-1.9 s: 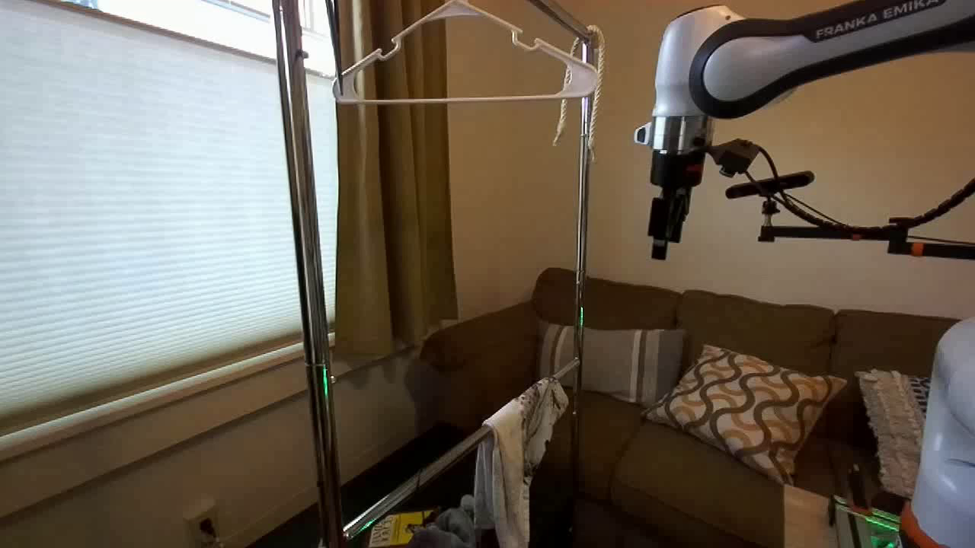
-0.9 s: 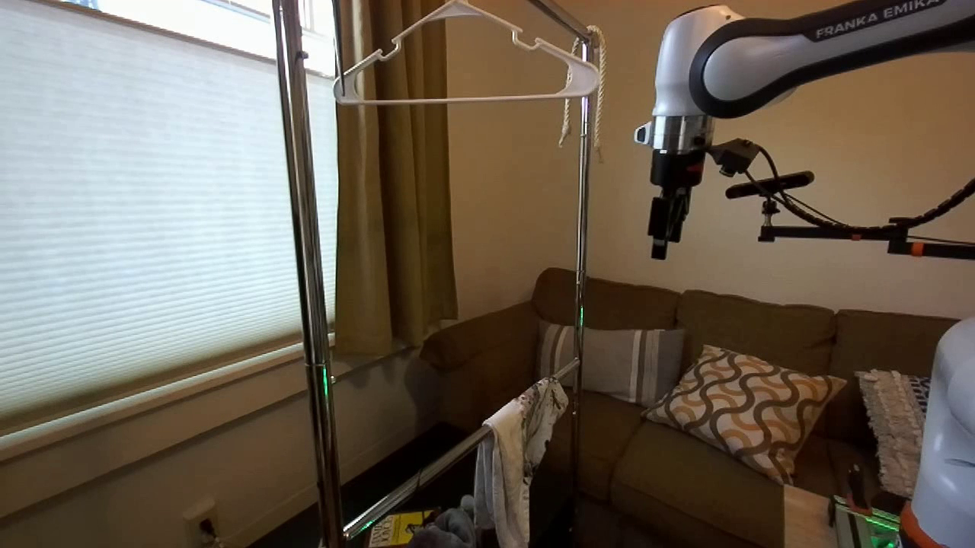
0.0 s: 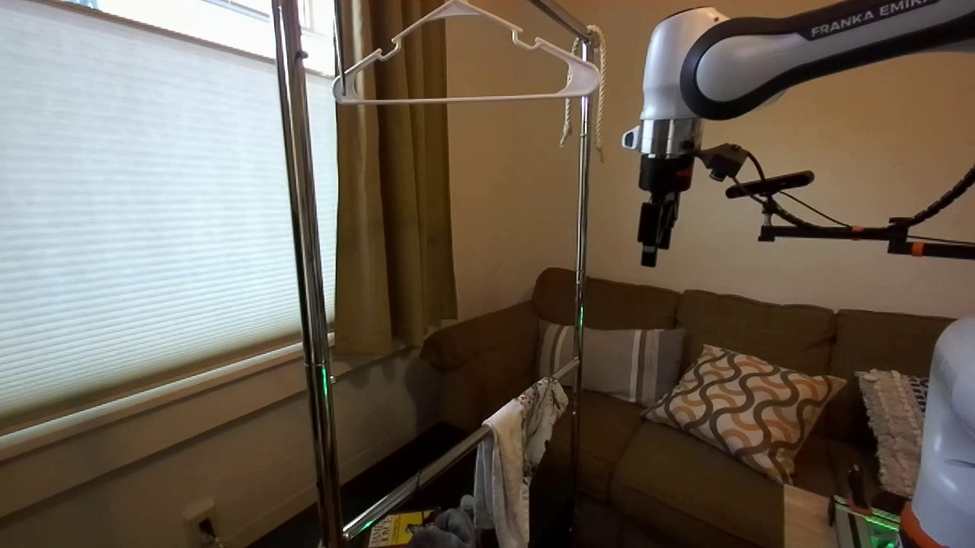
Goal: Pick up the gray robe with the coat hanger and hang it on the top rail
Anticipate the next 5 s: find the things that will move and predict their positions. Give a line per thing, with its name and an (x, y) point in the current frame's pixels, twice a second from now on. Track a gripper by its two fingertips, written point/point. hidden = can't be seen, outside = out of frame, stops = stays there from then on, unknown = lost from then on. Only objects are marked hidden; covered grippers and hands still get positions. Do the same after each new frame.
gripper: (661, 249)/(649, 266) (602, 320)/(589, 348) (589, 340)/(573, 374) (548, 404)/(497, 434) outside (521, 542)/outside outside outside outside outside outside

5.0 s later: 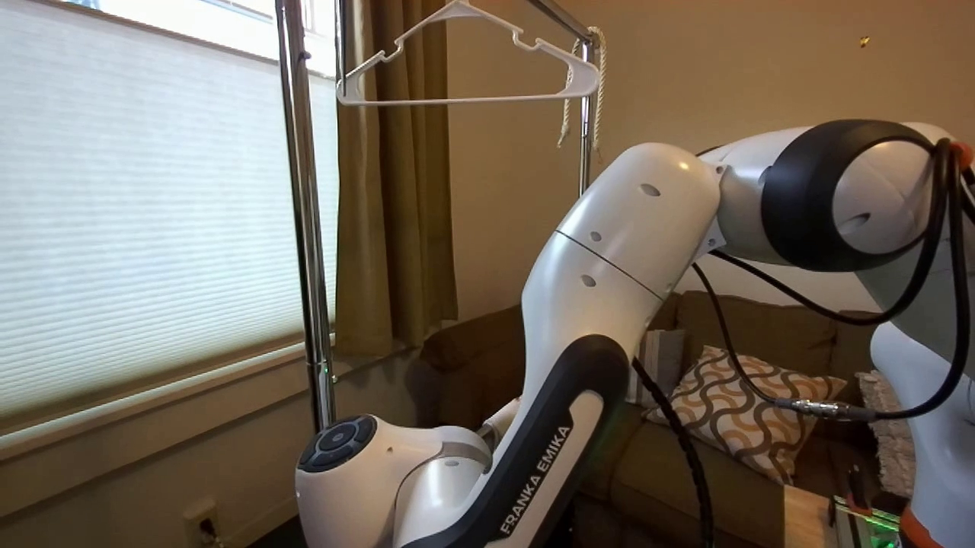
gray robe with coat hanger: hidden hidden hidden hidden hidden hidden hidden hidden (654, 500) (637, 462) (621, 424)
white plastic hanger: (465, 62) (465, 62) (472, 61) (479, 59) (485, 60) (472, 62) stops
black plastic hanger: (338, 38) (338, 38) (349, 36) (360, 34) (367, 33) (353, 33) (347, 30) (365, 29) (359, 24) (369, 24) (379, 24)
gripper: outside outside outside outside (559, 529)/(554, 527) (573, 527)/(567, 528) (570, 513)/(565, 515) (610, 448)/(604, 448) (660, 341)/(654, 341) (650, 323)/(645, 324) (629, 284)/(624, 286)

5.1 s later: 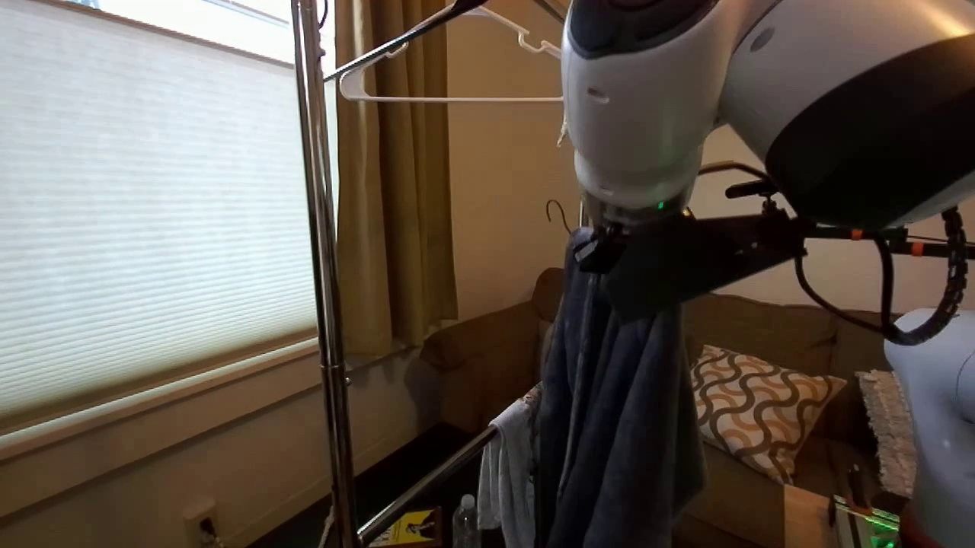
gray robe with coat hanger: (619, 419) (633, 383) (652, 373) (622, 322) (628, 309) (624, 292) (612, 269) (611, 276) (615, 258) (618, 256) (612, 267)
gripper: (630, 269)/(625, 271) (655, 202)/(651, 204) (655, 186)/(651, 188) (647, 109)/(643, 110) (654, 108)/(650, 109) (635, 58)/(631, 58) (637, 34)/(633, 34) (630, 52)/(627, 52) (642, 24)/(639, 23) (656, 32)/(654, 31) (625, 36)/(622, 35)

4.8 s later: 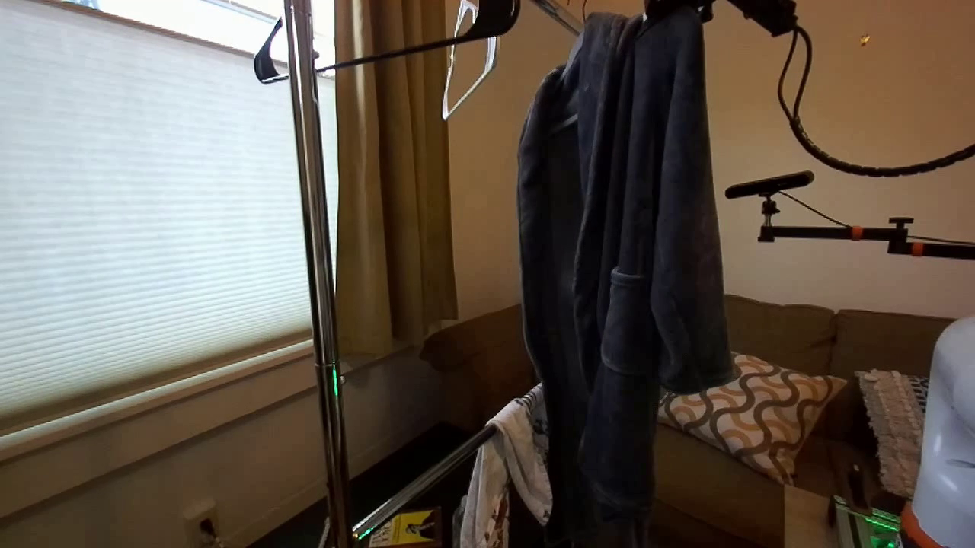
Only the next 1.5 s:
gray robe with coat hanger: (617, 265) (605, 271) (591, 277) (588, 280)
gripper: (638, 37)/(635, 36) (618, 46)/(609, 42) (624, 41)/(591, 37) (681, 93)/(647, 111)

